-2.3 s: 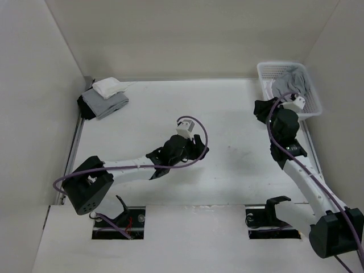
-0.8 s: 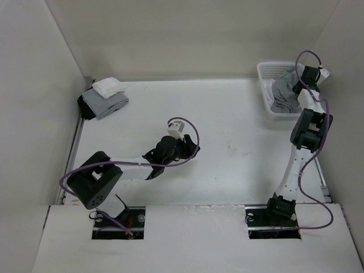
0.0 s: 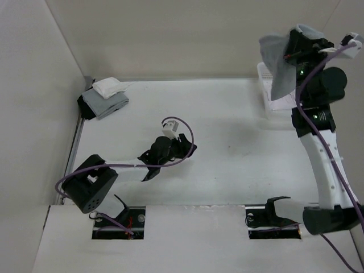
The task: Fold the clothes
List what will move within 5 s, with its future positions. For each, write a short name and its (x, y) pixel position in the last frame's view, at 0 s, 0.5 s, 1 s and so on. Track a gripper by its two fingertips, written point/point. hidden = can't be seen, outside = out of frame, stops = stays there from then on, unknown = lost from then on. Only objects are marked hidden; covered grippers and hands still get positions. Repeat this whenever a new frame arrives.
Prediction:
gray tank top: (286, 58) (217, 143) (208, 147) (205, 148) (205, 148) (202, 144) (197, 138) (197, 124) (196, 125) (187, 144) (185, 125)
robot's left gripper: (189, 145)/(196, 145) (156, 129)/(163, 127) (165, 151)/(172, 149) (169, 159)/(179, 159) (163, 163)/(173, 163) (172, 161)/(174, 161) (157, 123)/(159, 123) (137, 101)/(138, 101) (154, 98)/(156, 98) (138, 100)/(139, 100) (158, 103)/(161, 101)
robot's right gripper: (295, 29)/(295, 29) (217, 93)/(217, 93) (202, 114)/(206, 117) (214, 149)/(221, 151) (190, 164)/(196, 163) (192, 163)/(192, 163) (221, 122)/(221, 122) (227, 100)/(227, 100) (220, 110)/(220, 110) (219, 108)/(219, 108) (203, 97)/(207, 98)

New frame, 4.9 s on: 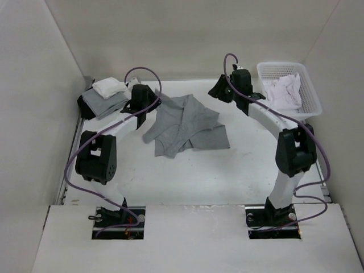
gray tank top: (185, 125) (185, 125) (185, 125) (185, 125) (184, 125) (181, 127) (180, 128) (181, 128) (183, 131) (187, 136) (191, 142)
robot's left gripper: (154, 102)/(160, 99) (149, 150)/(152, 148) (152, 155)/(157, 152) (153, 152)/(156, 151) (154, 152)/(156, 151) (148, 149)/(149, 148) (146, 151)/(148, 150) (147, 151)/(148, 150) (146, 139)/(148, 138) (95, 81)/(96, 81) (98, 87)/(99, 86)
robot's right gripper: (209, 93)/(214, 95) (204, 143)/(204, 143) (207, 150)/(207, 150) (205, 149)/(207, 149) (218, 140)/(223, 142) (226, 146)/(232, 149) (223, 149)/(227, 151) (223, 152)/(223, 152) (226, 135)/(226, 135) (293, 81)/(293, 81) (274, 91)/(274, 91)

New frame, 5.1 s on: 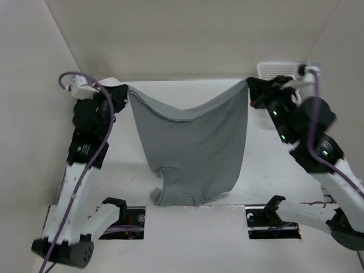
gray tank top: (192, 143) (181, 98) (186, 109) (190, 121) (188, 130) (184, 129) (187, 116) (190, 104) (189, 133) (188, 134) (190, 115)
robot's left gripper: (125, 85)/(126, 84) (119, 27)/(120, 25) (112, 47)/(113, 46) (130, 131)/(131, 130) (73, 64)/(74, 63) (115, 43)/(116, 41) outside (127, 97)/(128, 96) (134, 154)/(135, 153) (139, 129)/(140, 128) (143, 74)/(148, 68)
robot's right gripper: (248, 76)/(248, 76) (238, 11)/(238, 11) (259, 59)/(259, 59) (239, 142)/(239, 142) (323, 62)/(323, 62) (248, 24)/(248, 24) outside (242, 110)/(242, 110) (226, 178)/(226, 178) (235, 139)/(235, 139) (232, 65)/(237, 70)

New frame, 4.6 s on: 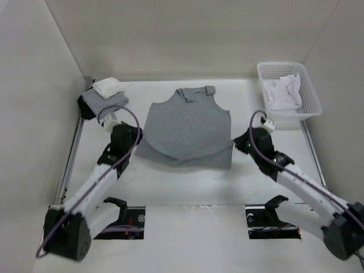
gray tank top: (188, 131) (191, 110) (192, 104) (192, 104) (191, 104) (184, 107) (182, 107) (182, 107) (182, 113) (185, 134) (184, 147)
robot's left gripper: (139, 129)/(140, 128) (143, 74)/(148, 68) (142, 128)/(147, 122) (147, 121)/(149, 118) (146, 122)/(147, 121) (138, 131)/(138, 129) (139, 131)/(139, 130) (139, 131)/(139, 130) (132, 112)/(132, 110) (99, 100)/(99, 100) (129, 119)/(130, 117)
robot's right gripper: (235, 139)/(235, 139) (232, 66)/(237, 70) (224, 122)/(224, 122) (228, 125)/(230, 127) (232, 126)/(236, 130) (224, 133)/(228, 137) (223, 132)/(225, 136) (223, 132)/(223, 132) (233, 120)/(233, 120) (272, 108)/(272, 108) (229, 111)/(229, 111)

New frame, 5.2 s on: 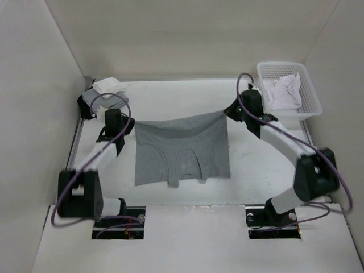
gray tank top: (183, 149) (183, 131) (183, 131) (183, 135) (183, 135) (191, 135) (193, 136) (186, 136) (185, 135) (185, 135) (186, 138)
robot's left gripper: (132, 120)/(133, 119) (135, 98)/(136, 97) (133, 128)/(134, 126) (130, 147)/(132, 144) (143, 132)/(145, 130) (159, 135)/(162, 132) (165, 136)/(167, 134) (145, 135)/(147, 132) (157, 137)/(160, 134) (173, 118)/(175, 116) (167, 120)/(169, 118)
robot's right gripper: (225, 110)/(225, 110) (227, 97)/(227, 97) (232, 129)/(232, 129) (231, 143)/(234, 146) (225, 138)/(228, 141) (228, 137)/(228, 137) (224, 113)/(224, 113) (172, 128)/(174, 127) (188, 124)/(188, 124) (190, 137)/(190, 137) (189, 146)/(189, 146)

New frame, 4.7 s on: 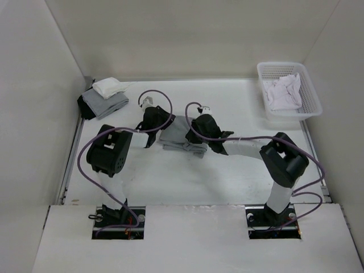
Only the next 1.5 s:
robot's left gripper: (172, 117)/(174, 116) (165, 121)/(168, 118) (156, 141)/(160, 138) (150, 141)/(159, 139)
robot's right gripper: (186, 136)/(186, 136) (191, 148)/(192, 148) (204, 124)/(211, 124) (221, 129)/(236, 134)

